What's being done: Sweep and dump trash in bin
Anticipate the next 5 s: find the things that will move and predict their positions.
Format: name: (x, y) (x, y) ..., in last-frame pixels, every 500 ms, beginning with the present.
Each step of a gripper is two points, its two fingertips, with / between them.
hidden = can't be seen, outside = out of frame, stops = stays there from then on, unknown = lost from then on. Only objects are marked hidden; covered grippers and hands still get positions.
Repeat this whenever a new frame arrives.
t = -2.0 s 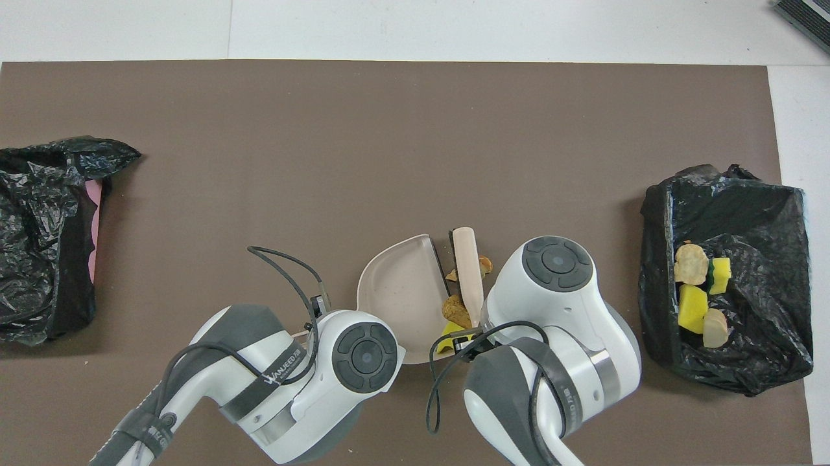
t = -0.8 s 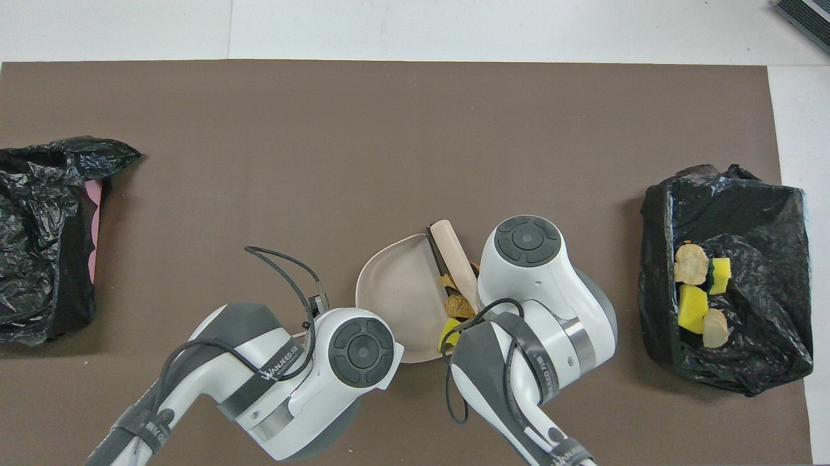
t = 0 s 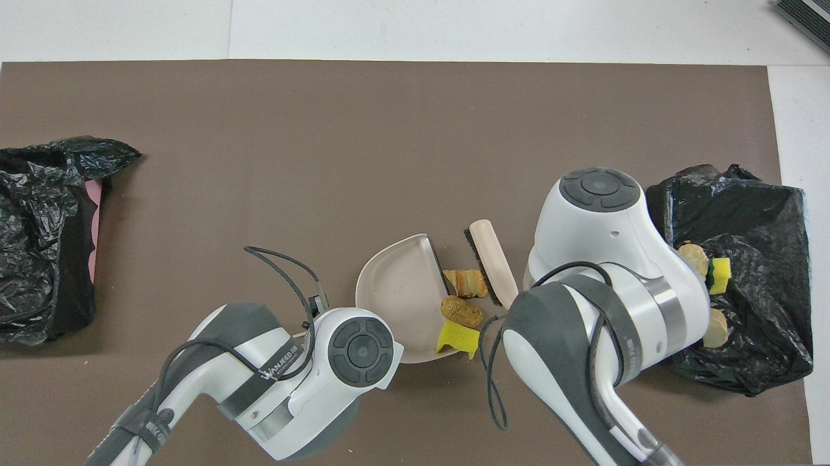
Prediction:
beige dustpan: (396, 302) (397, 304) (398, 308) (390, 301) (359, 268) (329, 234) (260, 199) (147, 212) (48, 223) (10, 220) hidden
beige hand brush: (501, 278) (510, 300) (477, 310) (455, 318) (470, 323) (485, 328) (477, 335) (469, 339) (459, 349) (448, 356) (419, 378)
croissant-like pastry piece: (466, 282) (466, 282) (443, 290) (417, 287) (387, 252) (357, 217) (294, 184) (180, 199) (67, 210) (8, 203) (28, 224)
brown nugget: (462, 311) (462, 308) (427, 313) (391, 308) (358, 275) (324, 242) (256, 205) (141, 217) (37, 231) hidden hidden
yellow sponge piece: (458, 338) (459, 340) (434, 346) (406, 340) (375, 306) (344, 272) (274, 240) (157, 255) (48, 266) hidden hidden
robot's left gripper: (325, 340)/(320, 324) (325, 340)/(320, 324) (327, 345)/(322, 329) (323, 343)/(319, 327) (288, 313)/(285, 297) (239, 257)/(238, 241) (165, 202)/(166, 183) (41, 204)/(45, 185) outside outside outside
robot's right gripper: (543, 348)/(528, 354) (550, 360)/(537, 365) (483, 392)/(470, 399) (500, 389)/(485, 394) (525, 399)/(509, 405) (527, 412)/(511, 418) (513, 419)/(498, 425) (512, 417)/(497, 423) (497, 431)/(482, 437) (482, 442)/(467, 447) outside

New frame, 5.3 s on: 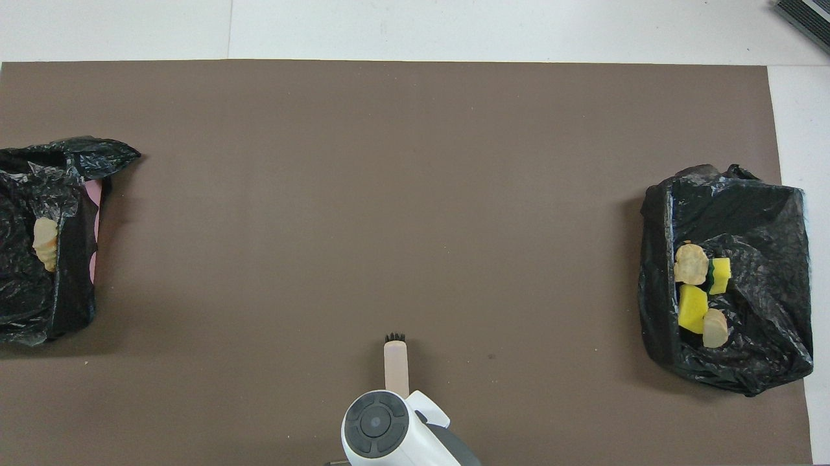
beige dustpan: hidden hidden hidden hidden hidden hidden hidden (15, 218) (45, 210) (112, 216) (227, 218)
robot's left gripper: outside outside outside outside outside outside outside outside outside (18, 293)/(2, 280) (175, 300)/(157, 291)
robot's right gripper: outside outside outside (414, 464)/(384, 462) (462, 440)/(405, 433) (557, 400)/(492, 395) (686, 322)/(608, 317) (786, 275)/(702, 267) outside/(741, 248) outside/(744, 243) outside/(753, 246)

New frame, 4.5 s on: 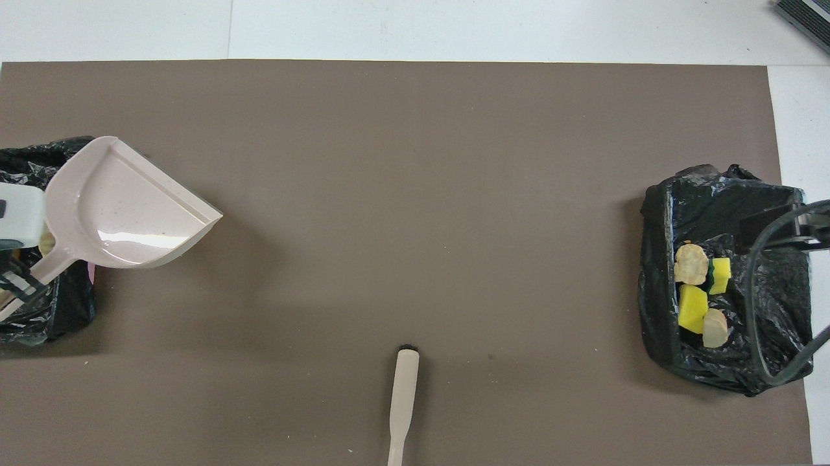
beige dustpan: (117, 216) (235, 218) (340, 226) (395, 220) (408, 221) (402, 217) stops
robot's left gripper: (29, 293)/(13, 280) (187, 302)/(169, 294) (324, 318)/(305, 315) (399, 296)/(383, 296) (412, 295)/(396, 295) (414, 280)/(380, 282) (385, 240)/(336, 247) (302, 204)/(252, 204) (215, 192)/(160, 187) (137, 199)/(74, 195) (91, 213)/(19, 209)
robot's right gripper: outside/(744, 244) outside/(754, 247) outside/(760, 249) stops

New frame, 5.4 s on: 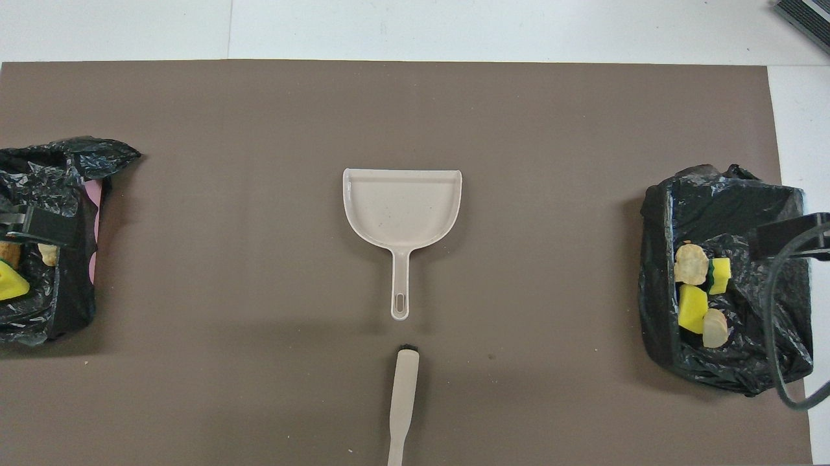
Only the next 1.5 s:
robot's left gripper: (70, 239)/outside (62, 261)/outside (57, 258)/outside (56, 257)/outside

